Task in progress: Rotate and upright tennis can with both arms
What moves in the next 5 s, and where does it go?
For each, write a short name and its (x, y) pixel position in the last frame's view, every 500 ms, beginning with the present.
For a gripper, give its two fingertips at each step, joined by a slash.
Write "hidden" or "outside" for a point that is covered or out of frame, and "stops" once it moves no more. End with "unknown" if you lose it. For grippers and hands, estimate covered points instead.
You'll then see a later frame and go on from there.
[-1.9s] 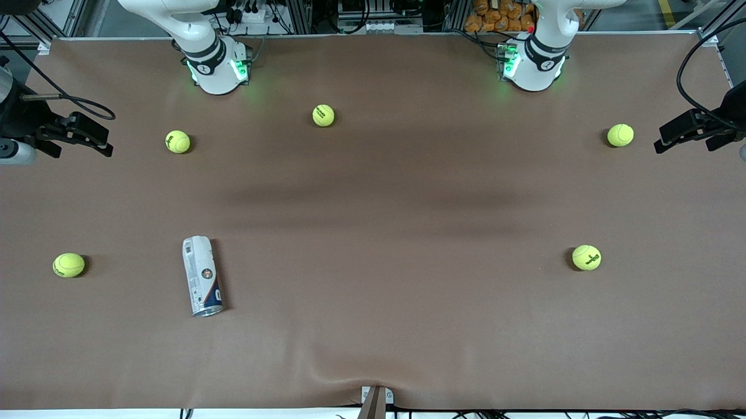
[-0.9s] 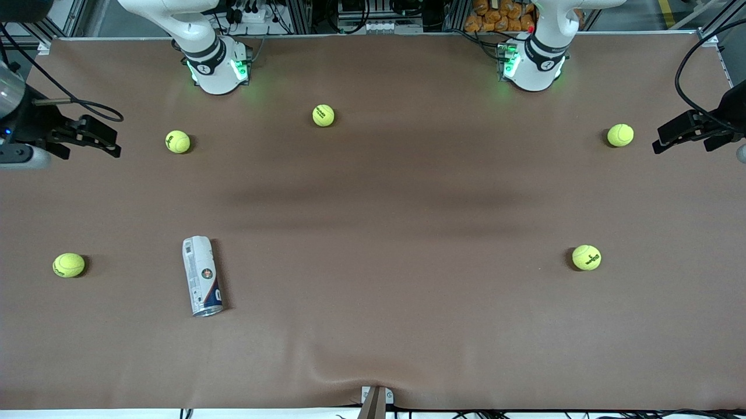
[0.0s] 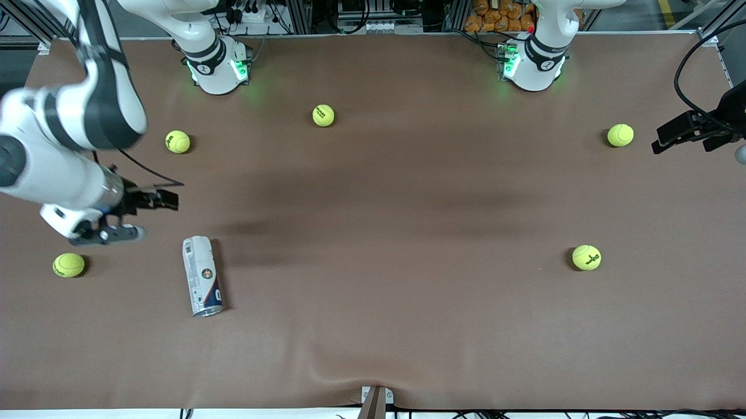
white and blue tennis can: (202, 276) (202, 276) (202, 276) (202, 276) (220, 281) (238, 285) (318, 263) (358, 236) (389, 223) (395, 227) (398, 238)
robot's right gripper: (136, 211)/(174, 206) (159, 248)/(193, 242) (172, 261)/(204, 253) (183, 266)/(214, 257) (186, 270)/(213, 260) (206, 277)/(230, 266) (295, 265)/(313, 247) (344, 243)/(351, 223) (378, 233)/(378, 216) (383, 235)/(380, 213) (371, 245)/(373, 223)

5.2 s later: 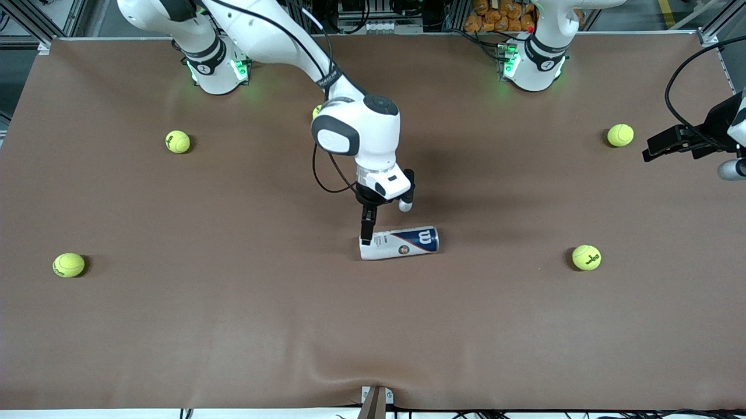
robot's left gripper: (646, 158)/(691, 155) (637, 163)/(681, 160) (634, 163)/(676, 161) (595, 177)/(624, 175) (540, 205)/(559, 199) (491, 216)/(508, 210) (458, 231)/(473, 228) (442, 239)/(454, 237) (436, 243)/(447, 241) (428, 244)/(437, 243) (426, 246)/(428, 246)
robot's right gripper: (365, 243)/(369, 220) (305, 238)/(326, 211) (156, 251)/(201, 230) (22, 228)/(72, 220) (2, 188)/(52, 190) (12, 146)/(65, 147) (39, 138)/(91, 137) (53, 138)/(105, 135) stops

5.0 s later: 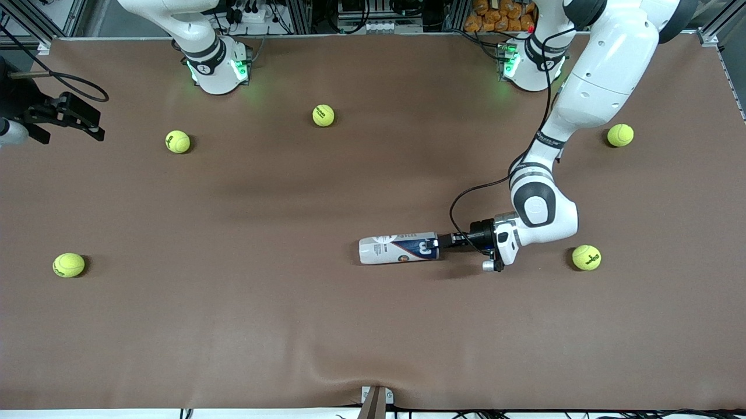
white and blue tennis can: (399, 248) (393, 247) (389, 233) (383, 216) (373, 192) (383, 183) stops
robot's left gripper: (425, 246)/(427, 246) (416, 245)/(417, 245) (405, 231)/(407, 231) (381, 213)/(383, 213) (371, 184)/(373, 184) (369, 177)/(371, 176) (366, 171)/(367, 171) (367, 172)/(369, 172) (367, 174)/(369, 174) (365, 176)/(369, 175) (359, 179)/(373, 174)

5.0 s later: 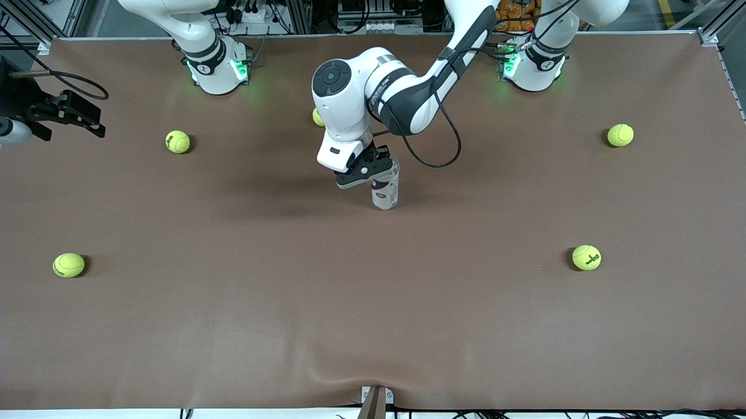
robot's left gripper: (360, 179)/(372, 174) (347, 180)/(380, 169) (359, 185)/(394, 172) (404, 208)/(441, 191) (463, 229)/(503, 215) (526, 239)/(566, 228) (578, 219)/(623, 212) (598, 169)/(646, 163) (624, 145)/(673, 140) (639, 148)/(688, 143) (640, 149)/(689, 146)

